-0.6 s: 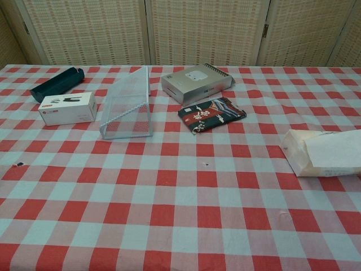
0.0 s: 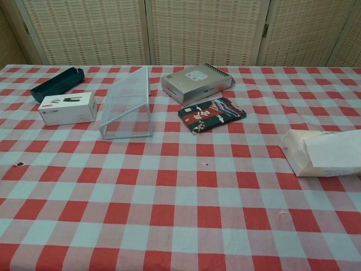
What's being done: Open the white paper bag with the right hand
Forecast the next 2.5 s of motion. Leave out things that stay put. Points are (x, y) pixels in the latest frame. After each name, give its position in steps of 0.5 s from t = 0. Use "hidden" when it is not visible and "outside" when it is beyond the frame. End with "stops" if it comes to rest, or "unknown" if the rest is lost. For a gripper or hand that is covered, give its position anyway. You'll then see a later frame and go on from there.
white paper tissue: (339, 149) (340, 150) (340, 150) (340, 149) (345, 139) (338, 74)

